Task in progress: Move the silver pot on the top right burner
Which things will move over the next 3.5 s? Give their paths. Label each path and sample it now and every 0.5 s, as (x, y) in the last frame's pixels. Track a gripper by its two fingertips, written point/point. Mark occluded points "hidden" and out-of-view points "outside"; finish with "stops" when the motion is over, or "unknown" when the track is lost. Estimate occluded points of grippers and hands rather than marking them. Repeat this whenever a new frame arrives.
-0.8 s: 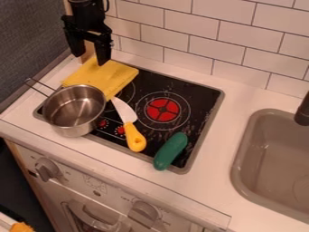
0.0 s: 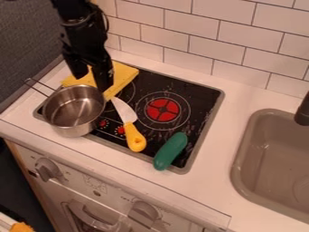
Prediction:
silver pot: (73, 109) (74, 110) (84, 102) (110, 82) (136, 62) (166, 77) (184, 86) (184, 86)
black robot gripper: (80, 77)/(103, 91) (80, 107)/(96, 121) (92, 117)/(103, 130) (122, 97)/(130, 106) (152, 77)/(157, 83) (179, 92)/(185, 98) (186, 92)/(197, 101) (160, 72)/(182, 86)

